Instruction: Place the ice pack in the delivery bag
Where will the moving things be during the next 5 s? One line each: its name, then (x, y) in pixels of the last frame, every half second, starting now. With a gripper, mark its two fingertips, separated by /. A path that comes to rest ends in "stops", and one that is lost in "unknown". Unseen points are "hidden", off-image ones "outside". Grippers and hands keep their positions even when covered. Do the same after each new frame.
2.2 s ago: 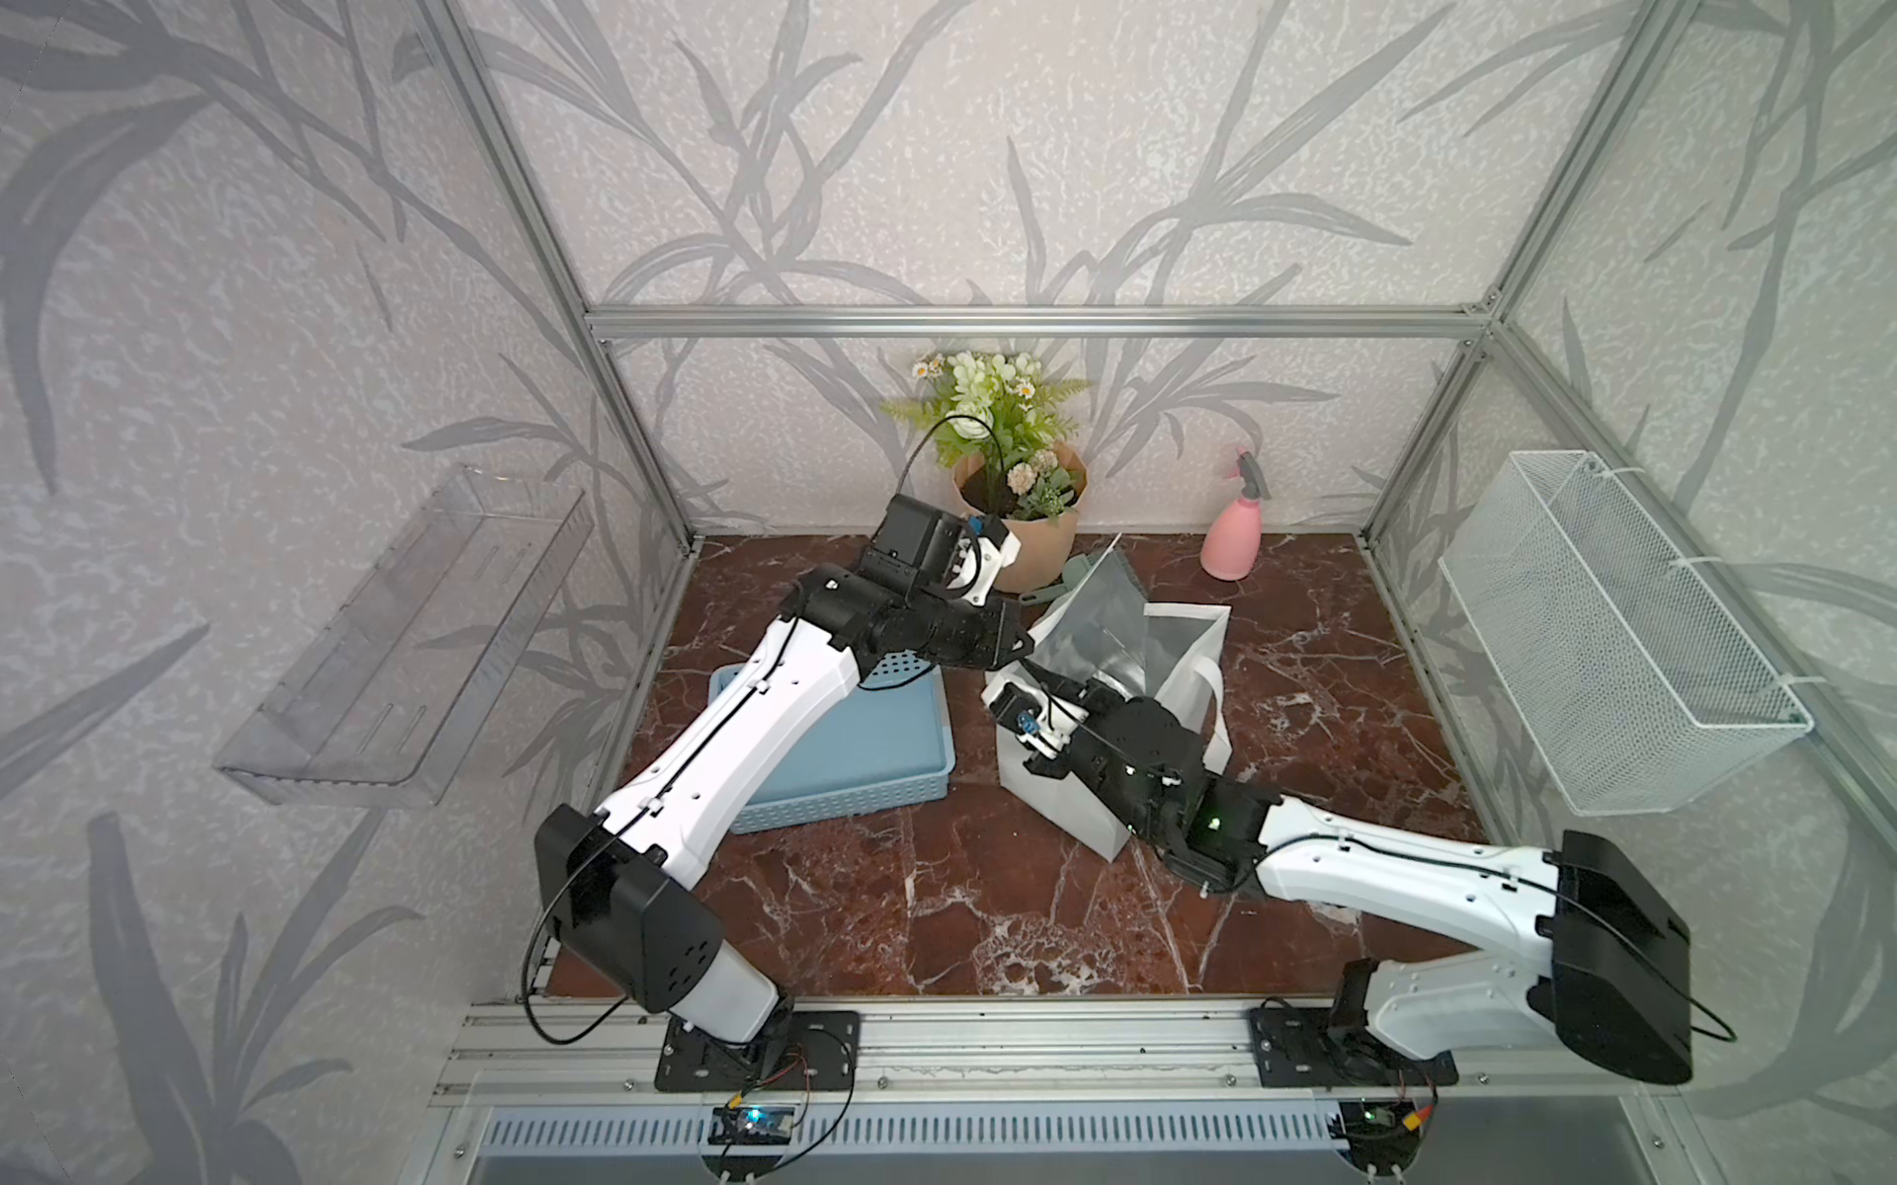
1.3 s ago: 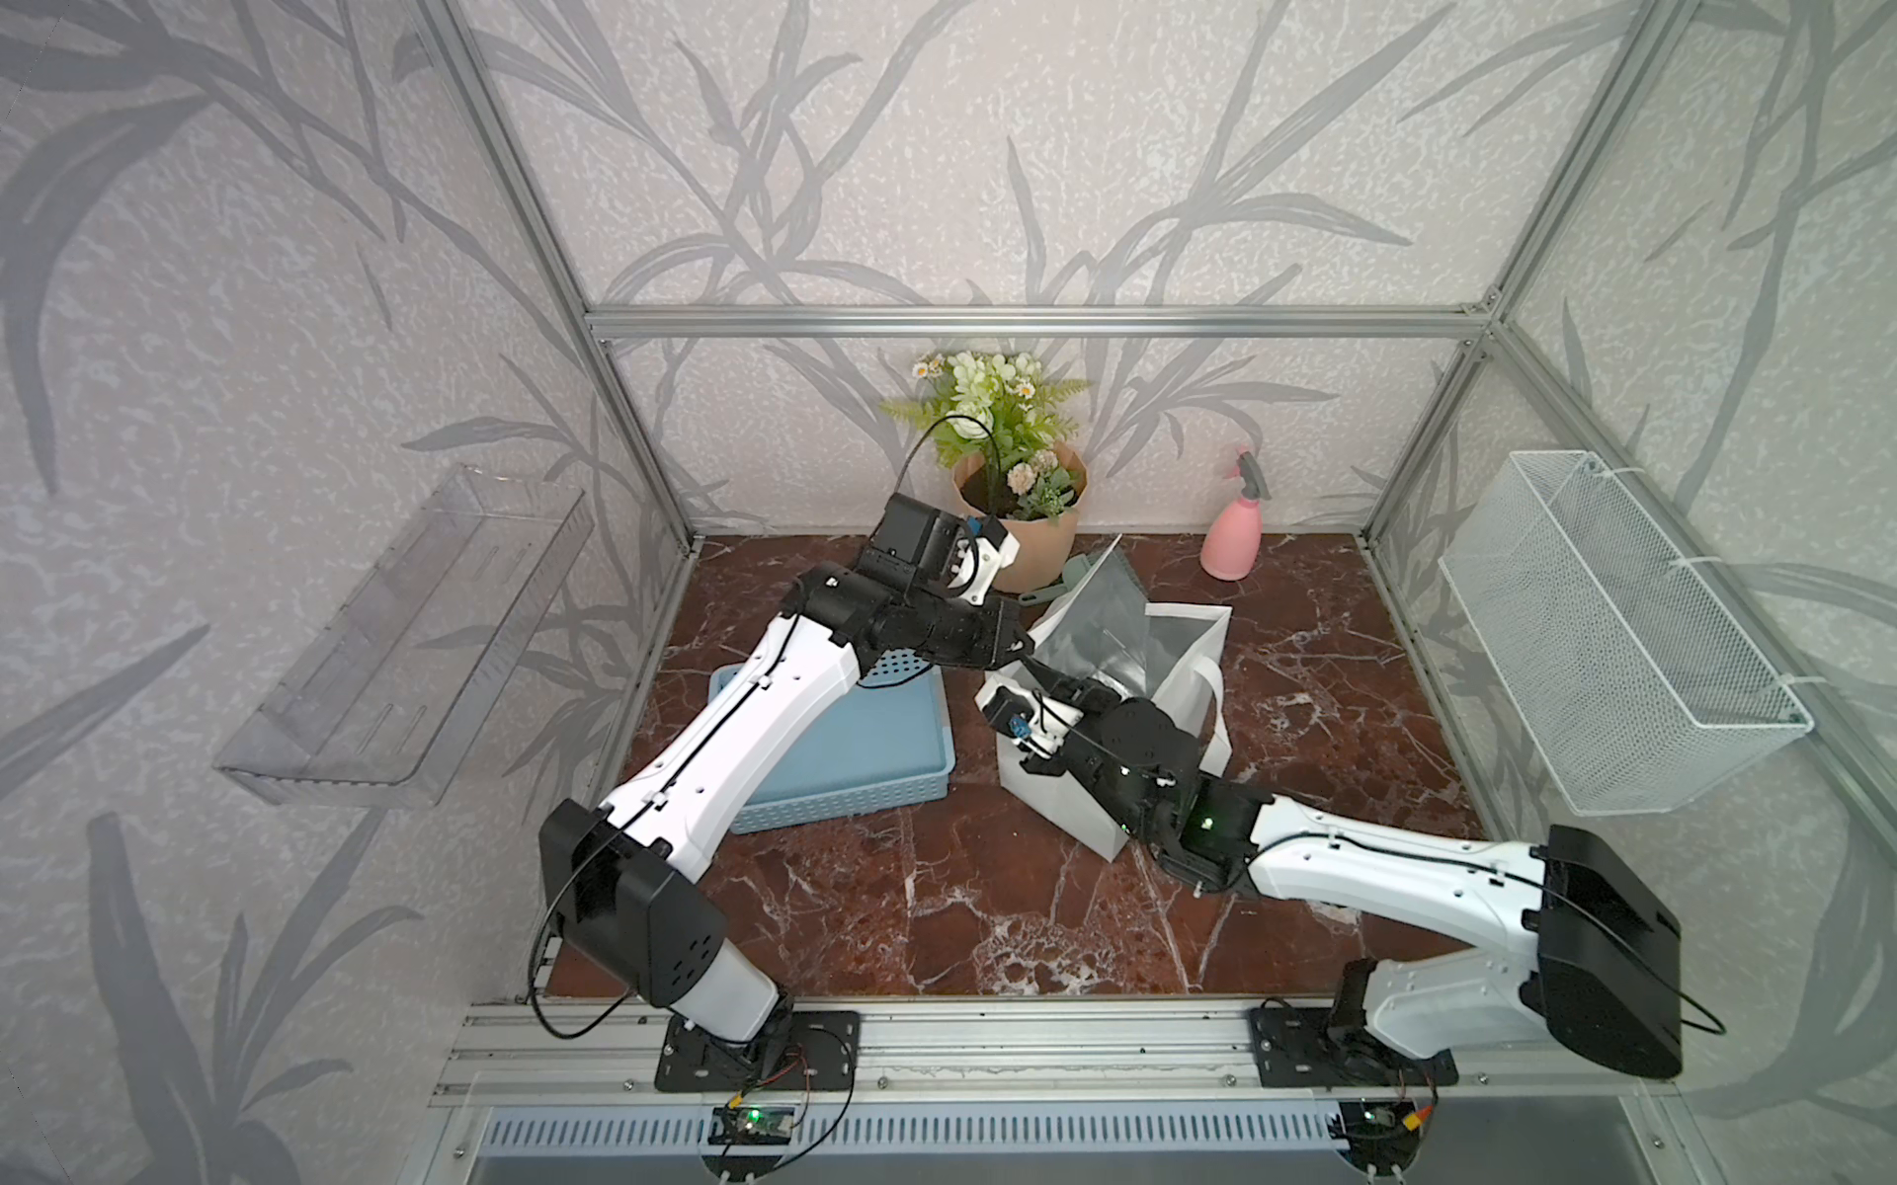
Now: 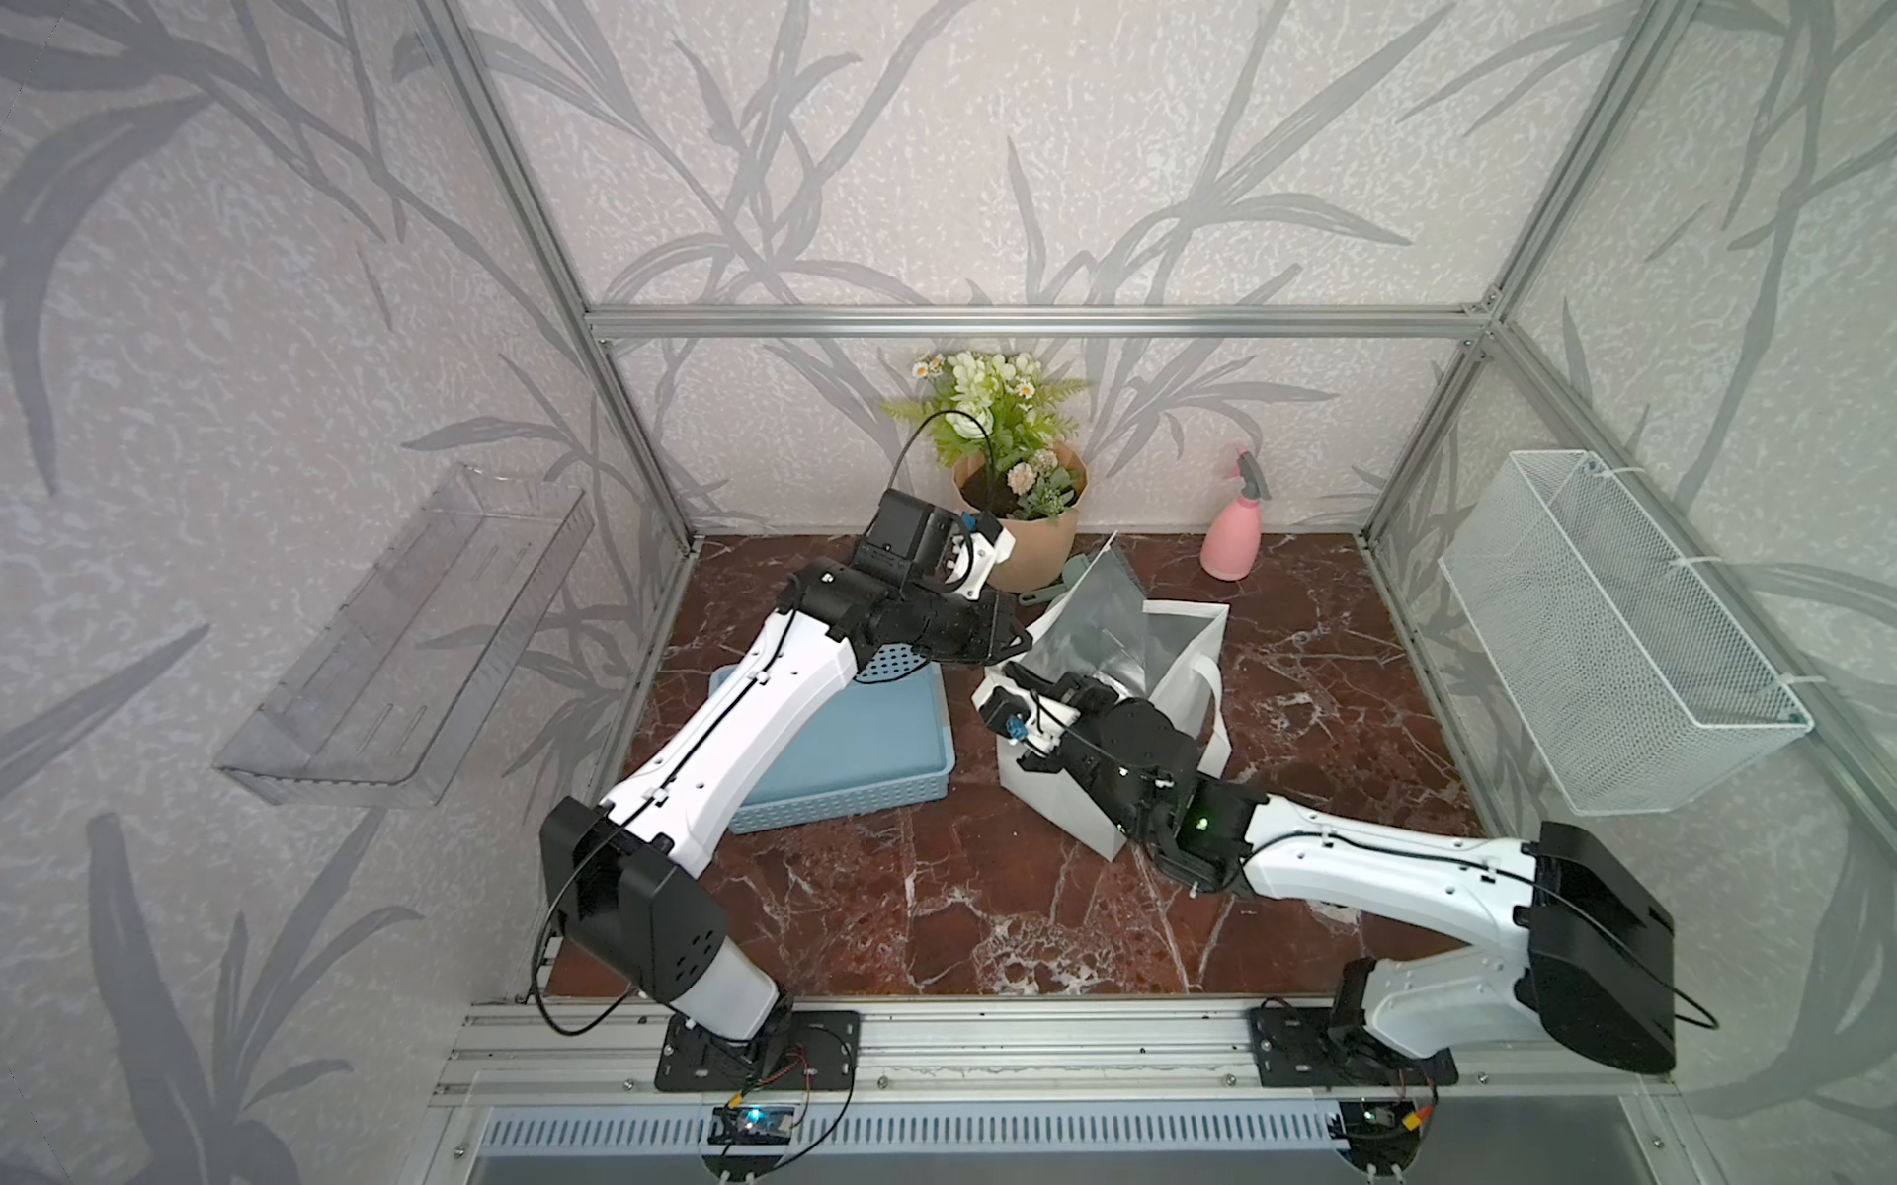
robot's left gripper: (1029, 644)/(1030, 644) (1027, 644)/(1031, 644) (1010, 629)/(1048, 629) (1003, 624)/(1046, 625) (987, 605)/(1044, 610) (954, 598)/(1025, 604) (944, 624)/(1014, 634) (937, 646)/(995, 664) (956, 697)/(1005, 719) (968, 689)/(1016, 713) (982, 687)/(1021, 709)
robot's right gripper: (1009, 668)/(1011, 666) (1012, 668)/(1012, 667) (1060, 639)/(1061, 639) (1168, 559)/(1168, 559) (1308, 537)/(1309, 537) (1327, 633)/(1327, 633) (1282, 674)/(1342, 692) (1240, 642)/(1287, 645) (1172, 598)/(1213, 585) (1131, 617)/(1162, 594) (1145, 607)/(1146, 606)

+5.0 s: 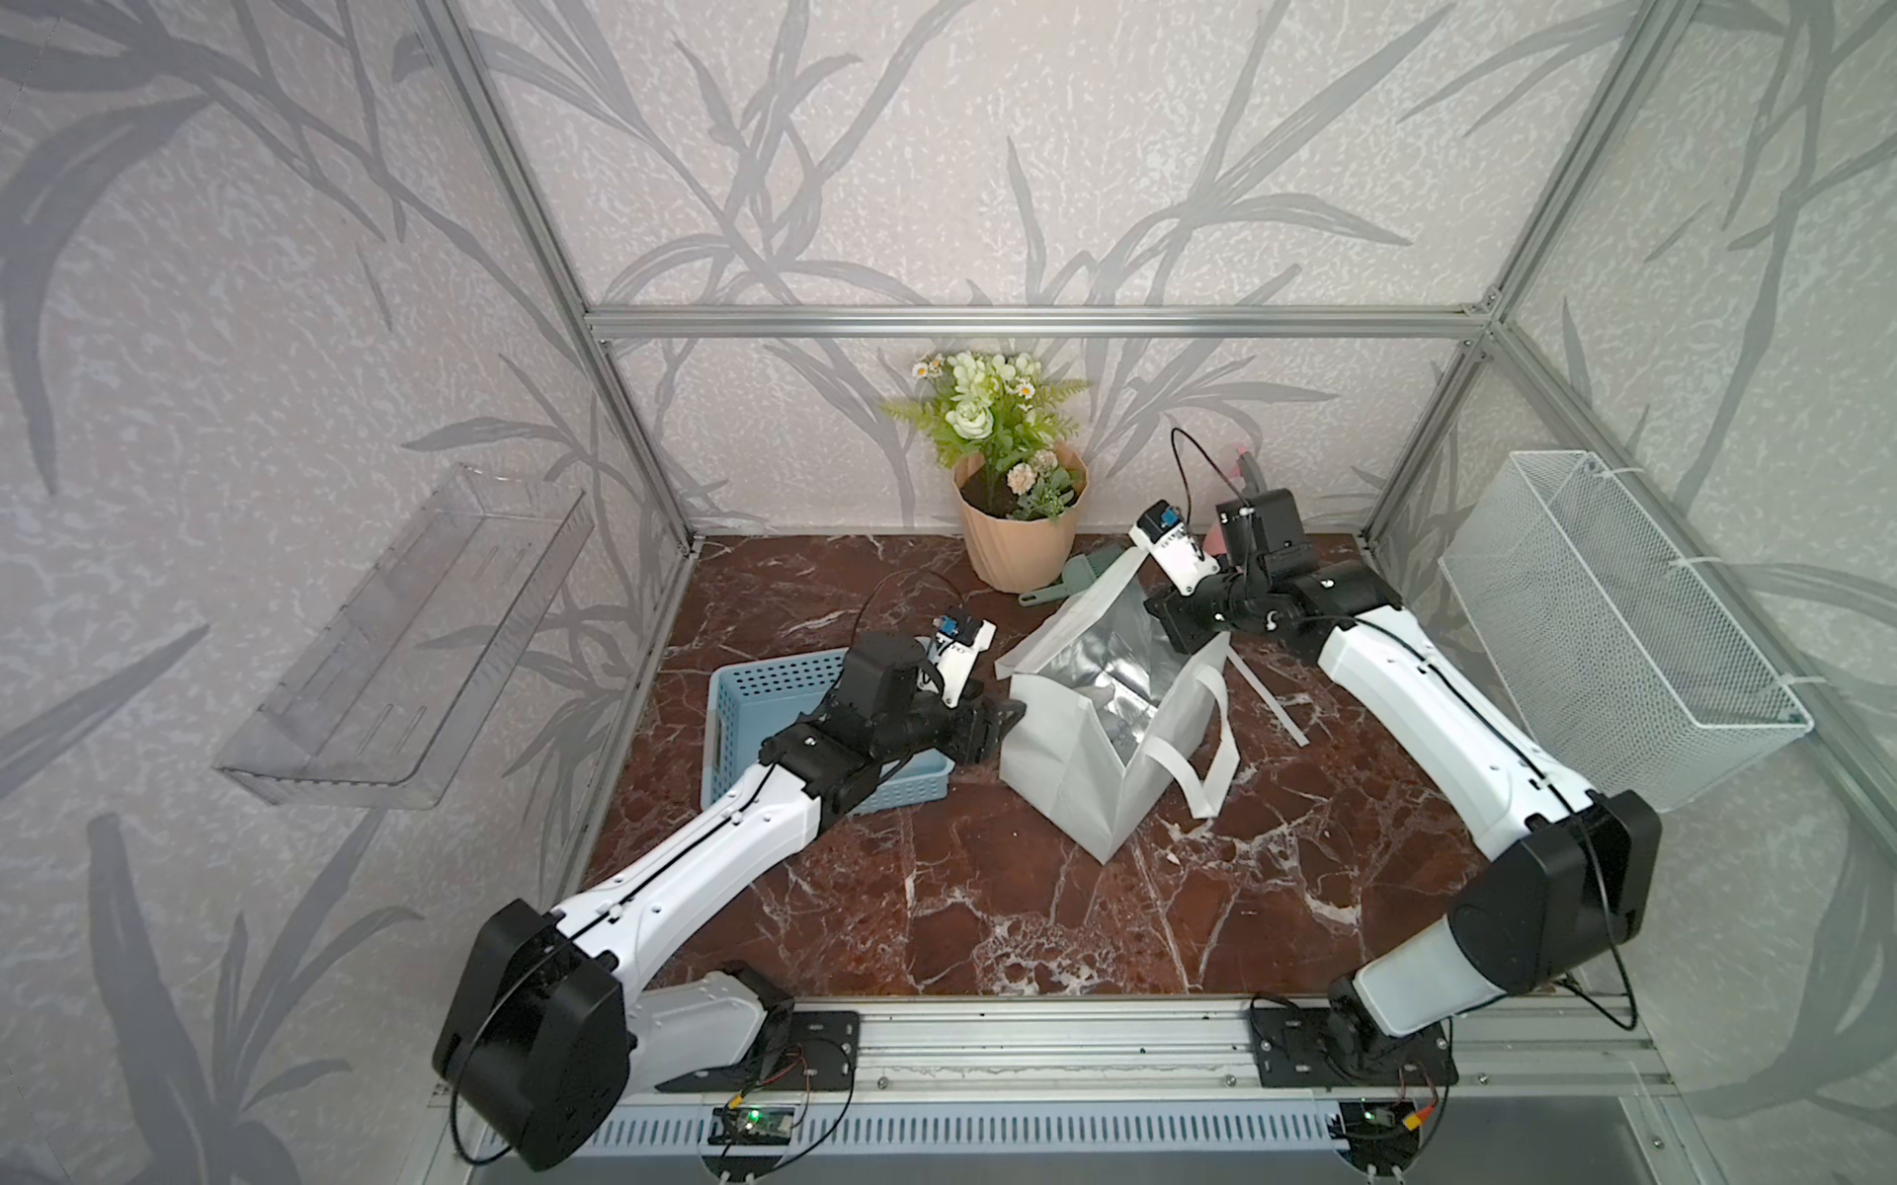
robot's left gripper: (984, 687)/(1022, 710) (986, 655)/(1025, 678) (998, 653)/(1036, 680) (997, 649)/(1038, 683) (1018, 636)/(1045, 664) (1015, 657)/(1040, 683) (961, 607)/(995, 630) (987, 545)/(1015, 554) (1031, 575)/(1049, 587) (1019, 620)/(1036, 632) (1010, 617)/(1031, 632)
robot's right gripper: (1147, 607)/(1148, 606) (1152, 631)/(1154, 631) (1178, 631)/(1180, 631) (1185, 625)/(1225, 611) (1107, 744)/(1124, 728) (1049, 704)/(1057, 699) (1043, 676)/(1052, 671) (1041, 669)/(1050, 663) (1044, 669)/(1053, 663) (1056, 659)/(1067, 653) (1067, 652)/(1080, 645)

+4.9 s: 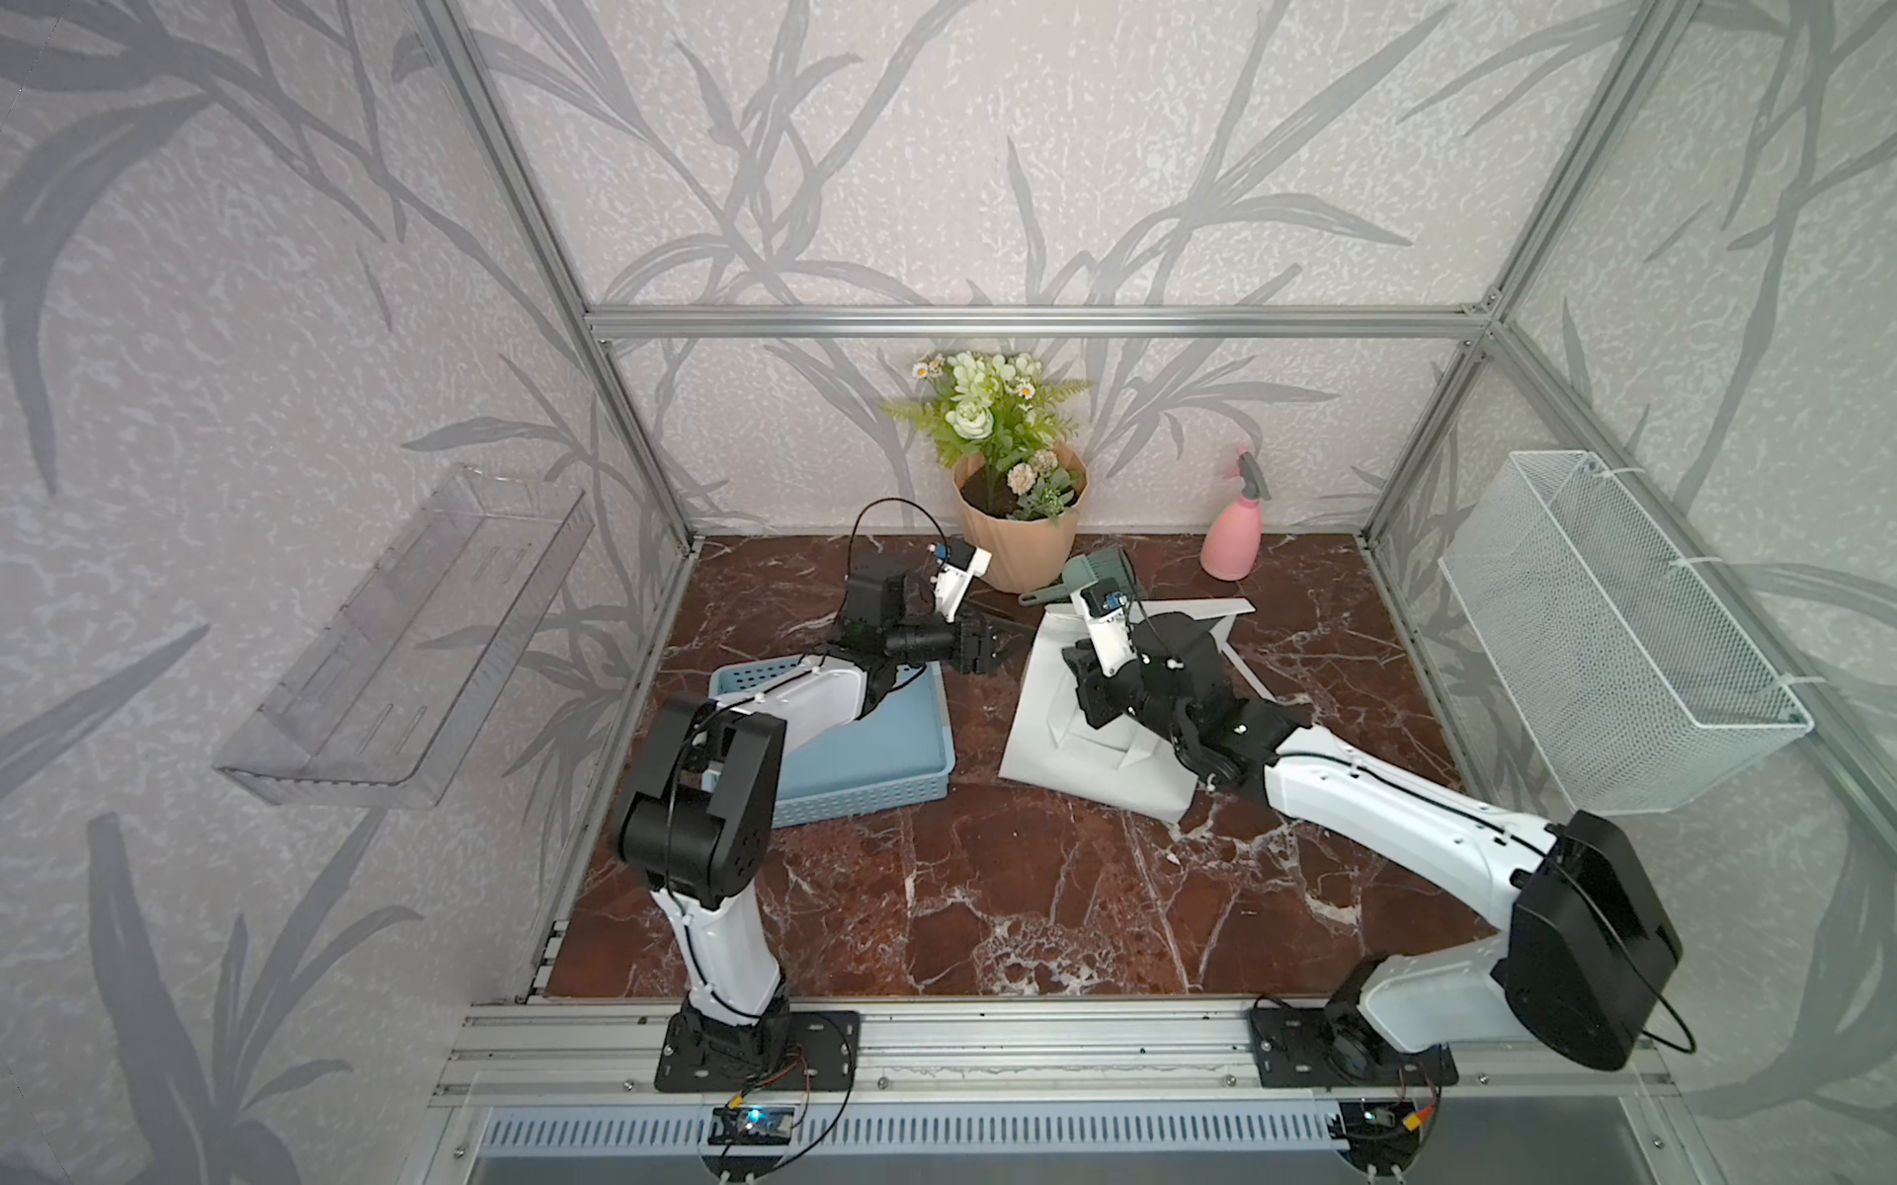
robot's left gripper: (1015, 620)/(1035, 635) (998, 612)/(1020, 630) (999, 594)/(1025, 630) (1035, 591)/(1049, 624) (1031, 620)/(1041, 644) (1036, 626)/(1050, 651) (1039, 619)/(1050, 645) (1046, 625)/(1061, 648) stops
robot's right gripper: (1067, 652)/(1080, 645) (1068, 651)/(1082, 644) (1068, 652)/(1081, 645) (1063, 649)/(1077, 642) (1065, 643)/(1079, 636) (1059, 648)/(1075, 640) (1057, 644)/(1074, 636) (1062, 654)/(1085, 641) (1125, 682)/(1160, 662) (1184, 723)/(1225, 708) (1186, 675)/(1215, 667)

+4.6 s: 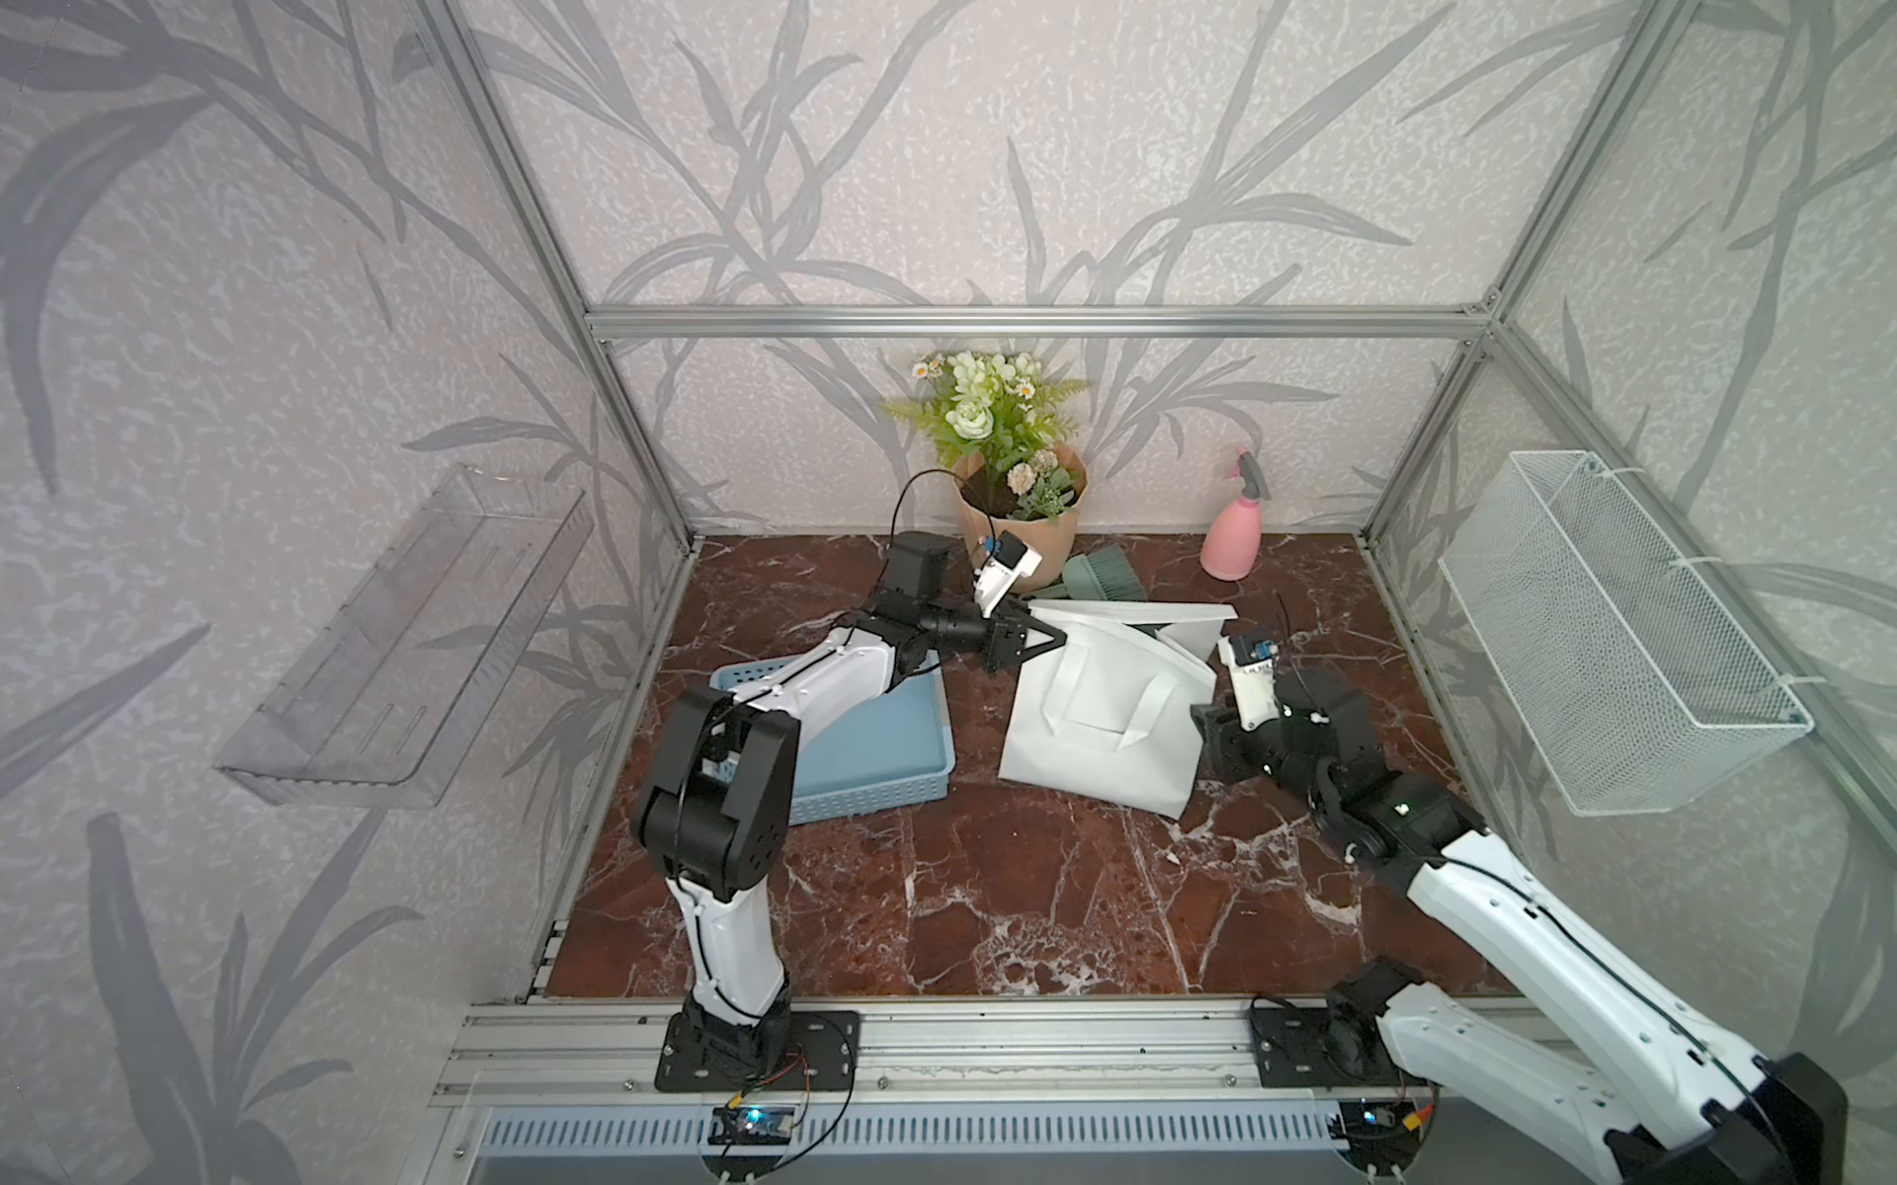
robot's left gripper: (1055, 628)/(1062, 637) (1052, 637)/(1055, 641) (1027, 638)/(1028, 639) (1015, 652)/(1015, 653) (1015, 653)/(1015, 654) (1015, 654)/(1015, 655) (1015, 655)/(1015, 656) (1015, 656)/(1016, 656) (1005, 659)/(1011, 668) stops
robot's right gripper: (1194, 710)/(1228, 700) (1187, 665)/(1204, 660) (1154, 675)/(1155, 675) (1144, 685)/(1188, 667) (1143, 632)/(1185, 608) (1135, 631)/(1166, 600) (1128, 635)/(1145, 612) (1128, 648)/(1138, 632) (1131, 650)/(1138, 640) (1132, 661)/(1146, 641) (1137, 668)/(1139, 665)

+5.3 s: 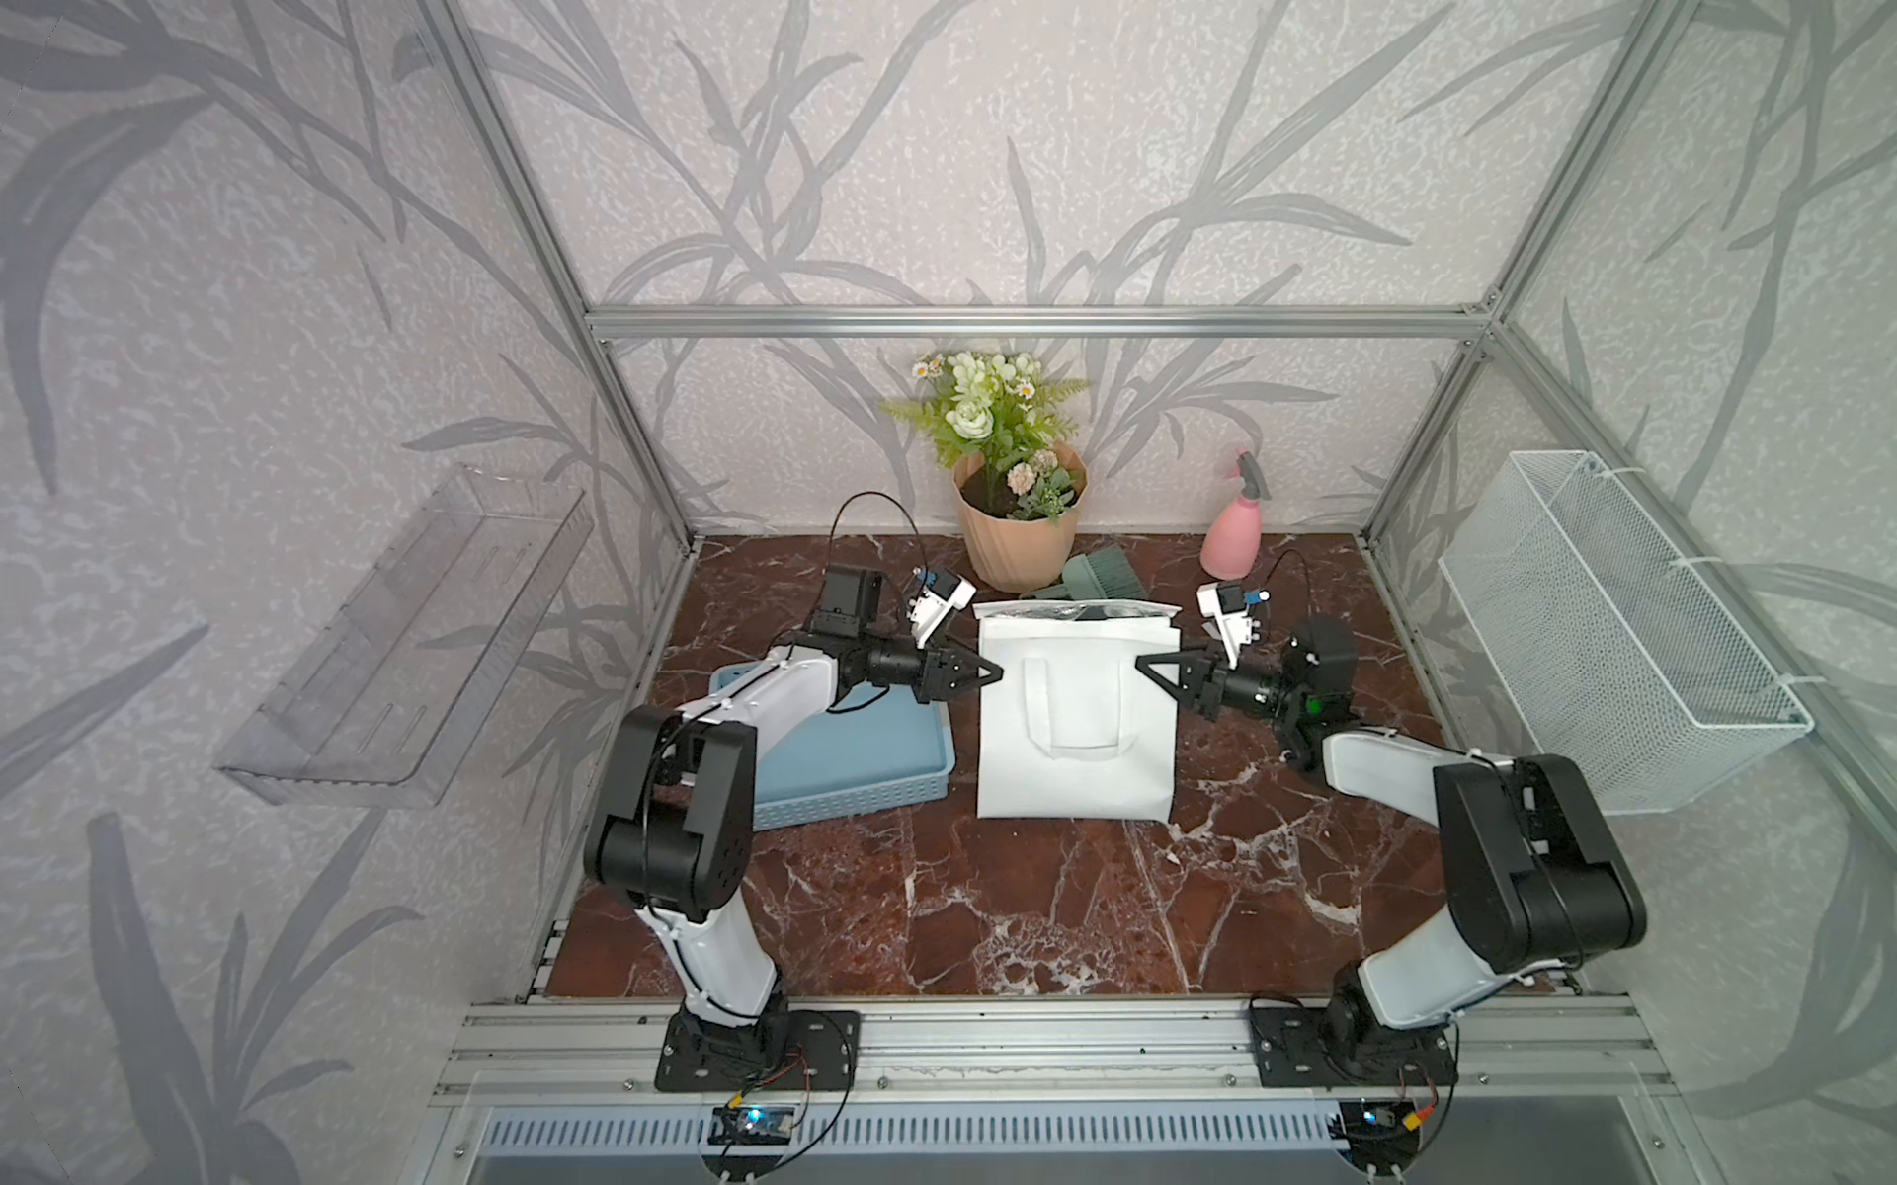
robot's left gripper: (995, 666)/(1000, 674) (963, 608)/(981, 623) (980, 476)/(1009, 497) (1045, 573)/(1069, 596) (1053, 588)/(1076, 612) (1056, 593)/(1080, 620) (1056, 601)/(1080, 630) (1052, 607)/(1075, 636) (1052, 610)/(1074, 641) (1050, 610)/(1074, 643) (958, 600)/(1002, 641)

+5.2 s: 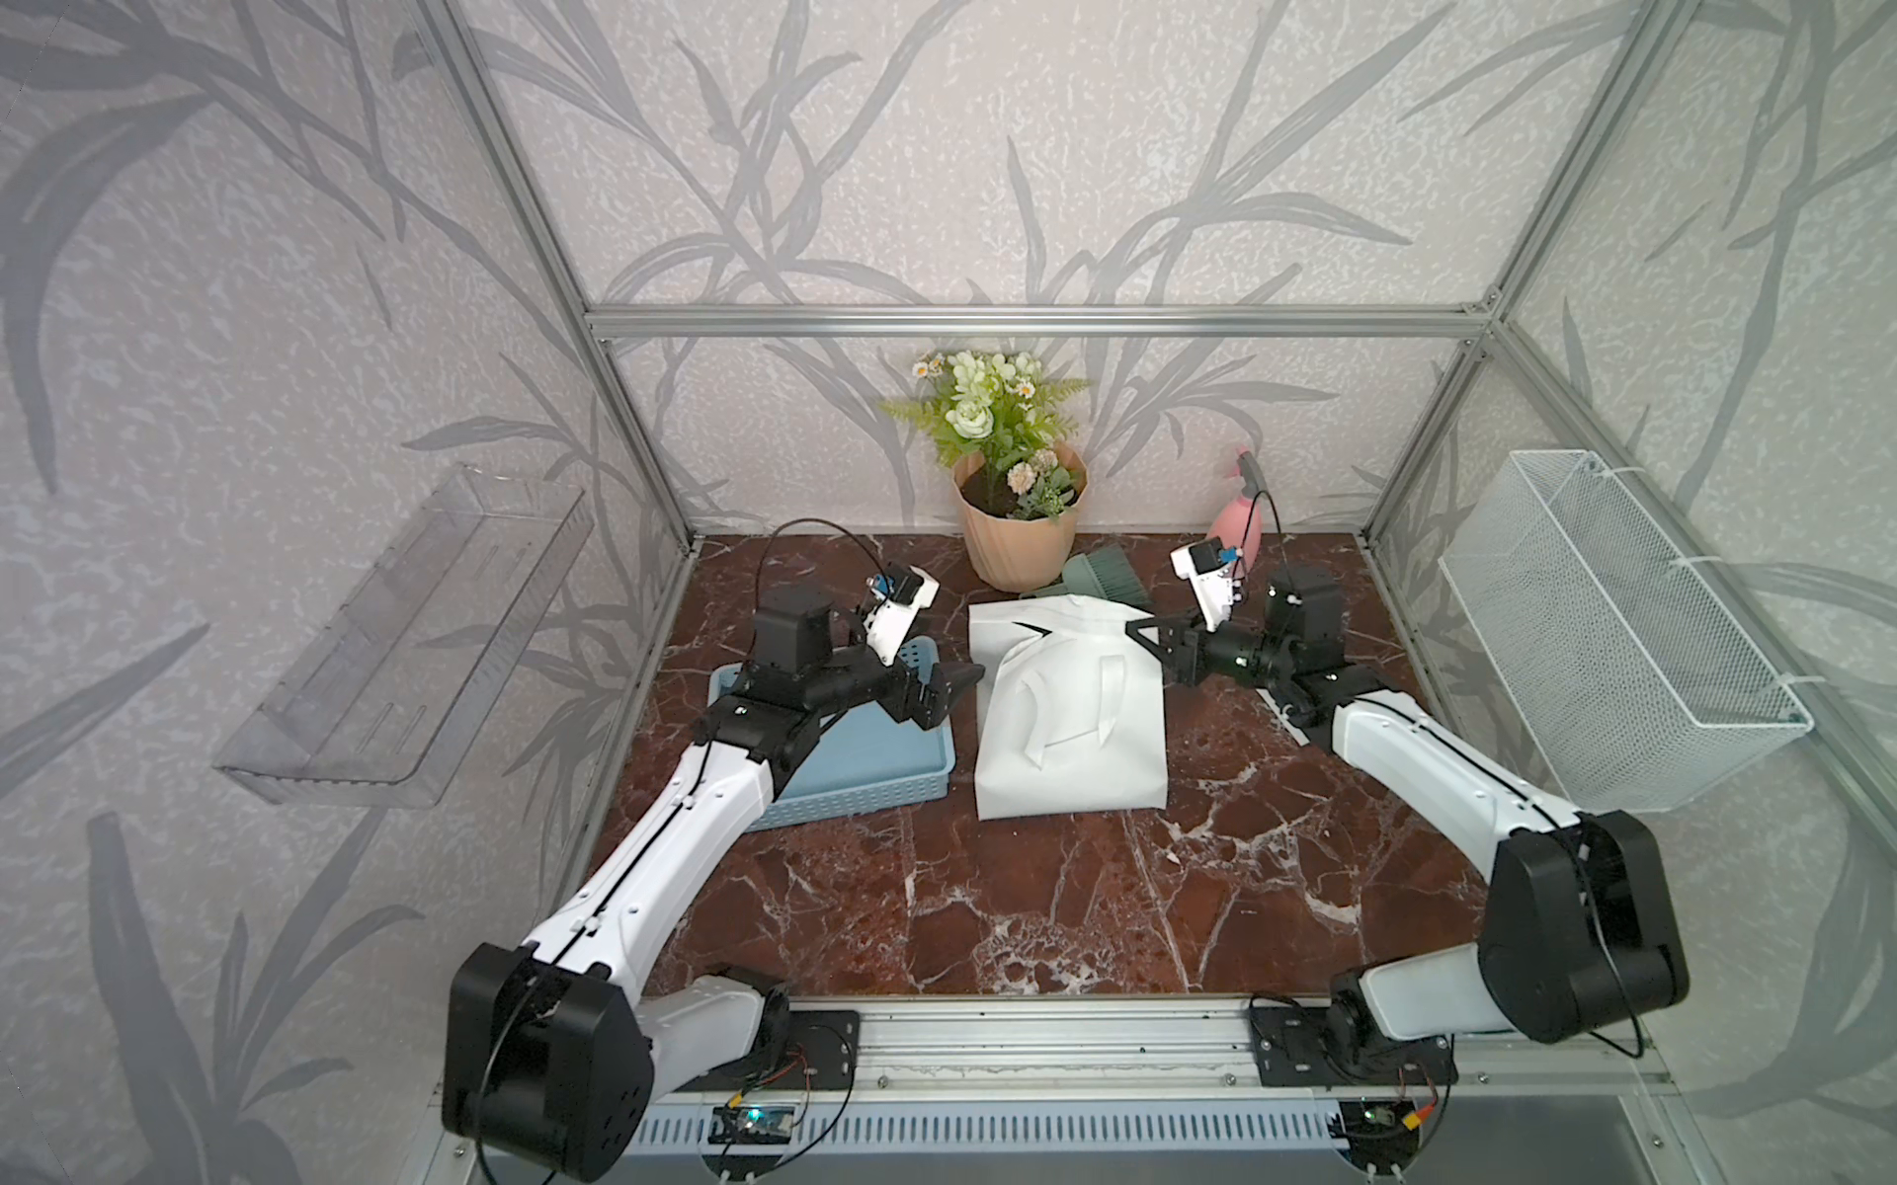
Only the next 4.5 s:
robot's left gripper: (929, 625)/(981, 670) (958, 633)/(1002, 675) (991, 630)/(1012, 659) (998, 656)/(1004, 665) (1003, 666)/(1004, 667) (1003, 667)/(1004, 669) (1008, 672)/(1008, 673) (1006, 678)/(1007, 679) (991, 660)/(1002, 678) (971, 634)/(992, 665)
robot's right gripper: (1126, 629)/(1127, 628) (1122, 627)/(1123, 626) (1122, 627)/(1123, 627) (1128, 626)/(1129, 626) (1125, 634)/(1140, 624) (1103, 585)/(1121, 560) (1016, 638)/(1027, 613) (1022, 672)/(1028, 649) (1032, 668)/(1032, 666) (1032, 669)/(1032, 667)

